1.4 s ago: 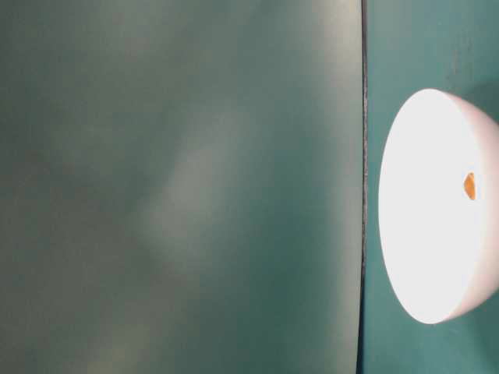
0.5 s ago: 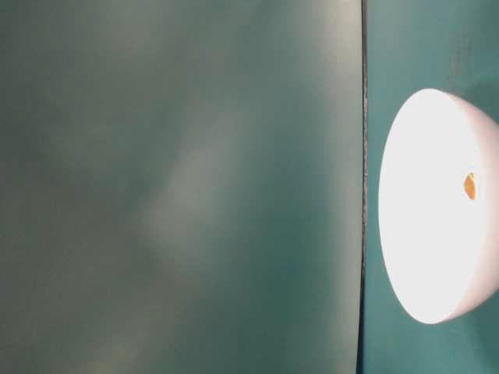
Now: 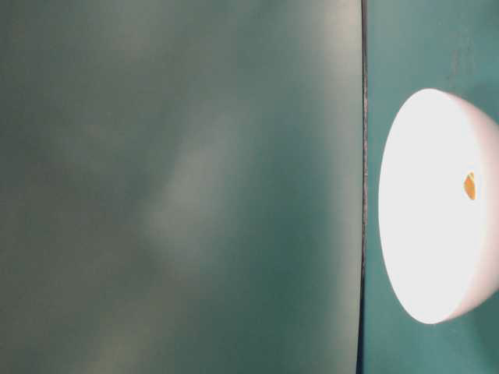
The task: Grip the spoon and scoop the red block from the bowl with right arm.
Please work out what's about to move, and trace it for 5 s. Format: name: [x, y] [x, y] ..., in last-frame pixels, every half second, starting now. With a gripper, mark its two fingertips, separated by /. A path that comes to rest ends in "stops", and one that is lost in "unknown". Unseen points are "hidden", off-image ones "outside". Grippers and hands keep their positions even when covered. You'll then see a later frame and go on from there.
red plastic spoon: hidden hidden hidden hidden hidden hidden [391, 37] [276, 121] [352, 152] [372, 114] [405, 108]
robot's right gripper: outside outside outside outside outside outside outside outside/[264, 18] [277, 84]/[292, 89] [284, 57]/[293, 57] [331, 57]/[333, 57]

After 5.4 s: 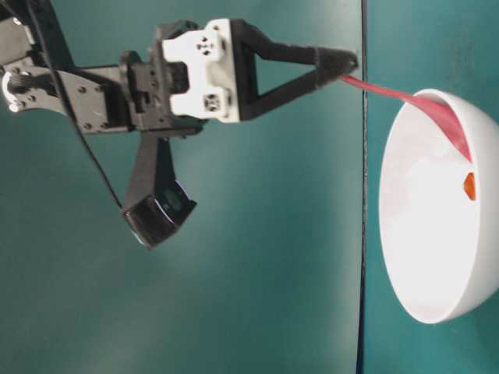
red plastic spoon: [431, 110] [435, 143] [439, 175] [440, 198] [435, 212] [432, 214] [429, 191] [401, 179] [354, 177] [301, 177] [242, 176]
small red block: [475, 186] [469, 217] [464, 249] [458, 270] [449, 281] [447, 274] [445, 246] [411, 235] [355, 235] [299, 234] [241, 232]
white bowl: [444, 206] [445, 206] [445, 207] [445, 208] [444, 218] [446, 219] [448, 212] stops
robot's right gripper: [359, 68]/[356, 67] [385, 115]/[377, 108] [394, 121]/[386, 116] [394, 139]/[385, 132] [387, 156]/[378, 146] [396, 159]/[387, 146] [391, 149]/[383, 135] [385, 121]/[381, 108] [359, 95]/[359, 90] [255, 82]/[271, 81] [196, 85]/[220, 86]

